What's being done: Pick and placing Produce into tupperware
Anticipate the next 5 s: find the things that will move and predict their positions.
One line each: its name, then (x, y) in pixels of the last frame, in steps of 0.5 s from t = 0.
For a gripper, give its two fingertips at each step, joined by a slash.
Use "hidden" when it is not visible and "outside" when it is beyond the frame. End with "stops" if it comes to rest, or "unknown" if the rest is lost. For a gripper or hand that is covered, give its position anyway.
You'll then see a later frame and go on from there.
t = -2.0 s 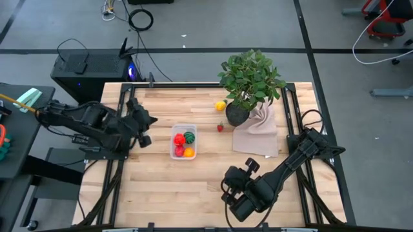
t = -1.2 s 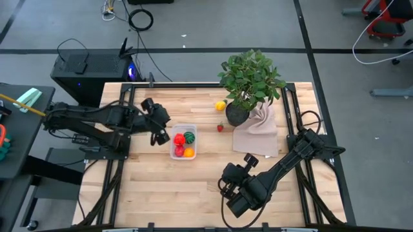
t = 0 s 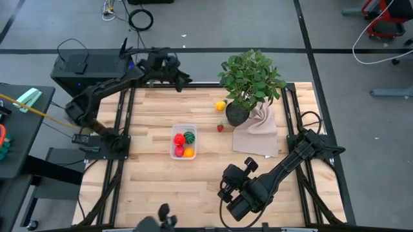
robot's left gripper: (190, 77)/(193, 81) (208, 78)/(211, 82) (208, 89)/(211, 93) (209, 90)/(213, 92) (215, 98)/(218, 100) (212, 100)/(216, 102) (214, 105)/(218, 112) (221, 104)/(225, 109) (200, 104)/(204, 108) (200, 97)/(204, 101) (203, 98)/(207, 105)
robot's right gripper: (227, 171)/(227, 171) (224, 172)/(224, 172) (221, 174)/(222, 174) (220, 175)/(220, 175) (219, 173)/(219, 173) (219, 174)/(219, 173) (218, 173)/(218, 173) (220, 180)/(220, 180) (219, 178)/(220, 178) (217, 174)/(217, 174) (216, 175)/(216, 174)

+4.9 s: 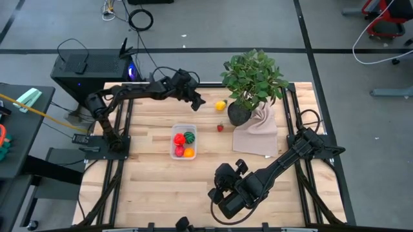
robot's left gripper: (201, 97)/(206, 103) (206, 103)/(212, 109) (212, 100)/(218, 107) (212, 101)/(218, 107) (216, 94)/(222, 101) (217, 100)/(222, 107) (213, 103)/(218, 110) (213, 104)/(219, 111) (215, 104)/(221, 110) (209, 106)/(214, 113) (207, 102)/(212, 107)

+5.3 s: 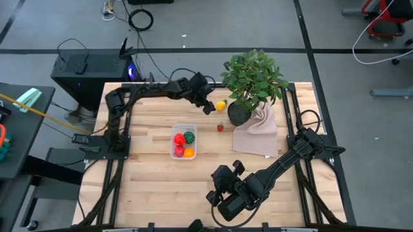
robot's left gripper: (210, 104)/(215, 109) (210, 103)/(216, 108) (212, 100)/(218, 105) (212, 100)/(218, 106) (212, 101)/(218, 107) (212, 99)/(217, 104) (213, 88)/(217, 93) (226, 96)/(230, 101) (224, 97)/(229, 102) (225, 104)/(230, 108) (231, 104)/(236, 106)

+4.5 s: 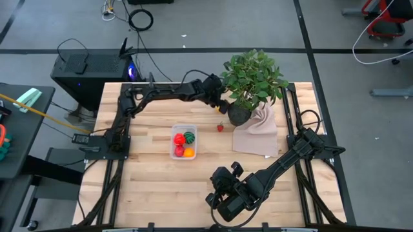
robot's left gripper: (225, 104)/(230, 108) (231, 104)/(236, 106) (232, 104)/(236, 106) (233, 103)/(237, 105) (216, 90)/(220, 93) (184, 90)/(188, 93) (171, 101)/(174, 103) (171, 101)/(174, 105) (171, 101)/(174, 105) (170, 103)/(173, 107) (170, 104)/(173, 108)
robot's right gripper: (211, 179)/(211, 179) (211, 179)/(211, 179) (211, 180)/(211, 180) (211, 180)/(211, 180) (211, 180)/(211, 180) (210, 177)/(210, 177) (209, 176)/(209, 175) (209, 177)/(209, 177) (205, 175)/(205, 174) (203, 168)/(203, 168) (217, 160)/(218, 160)

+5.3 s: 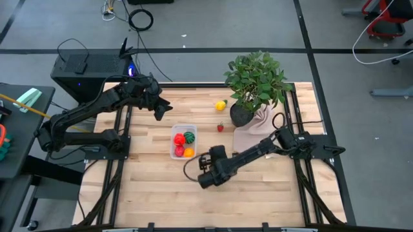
robot's left gripper: (170, 104)/(173, 108) (169, 105)/(172, 109) (169, 105)/(172, 109) (169, 105)/(172, 109) (169, 104)/(172, 109) (173, 99)/(176, 103) (175, 101)/(177, 106) (175, 102)/(177, 107) (176, 101)/(177, 106) (177, 104)/(178, 109) (178, 107)/(179, 112)
robot's right gripper: (217, 154)/(217, 154) (218, 158)/(218, 158) (226, 162)/(226, 162) (221, 147)/(221, 147) (216, 142)/(220, 142) (214, 139)/(222, 138) (214, 134)/(223, 134) (214, 132)/(226, 131) (214, 126)/(226, 126) (214, 125)/(224, 126) (215, 126)/(222, 126)

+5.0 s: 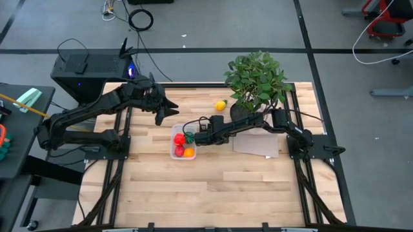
robot's left gripper: (178, 107)/(179, 112) (178, 108)/(178, 113) (176, 107)/(177, 112) (172, 102)/(173, 107) (166, 103)/(165, 108) (148, 128)/(145, 133) (146, 116)/(145, 122) (141, 115)/(140, 121) (140, 113)/(140, 119) (137, 113)/(138, 120) (136, 113)/(137, 120)
robot's right gripper: (215, 126)/(222, 126) (215, 127)/(221, 127) (215, 129)/(221, 128) (213, 147)/(220, 147) (213, 158)/(219, 157) (208, 149)/(215, 147) (191, 153)/(196, 149) (176, 146)/(182, 142) (171, 142)/(176, 140) (175, 139)/(181, 138) (180, 139)/(186, 138)

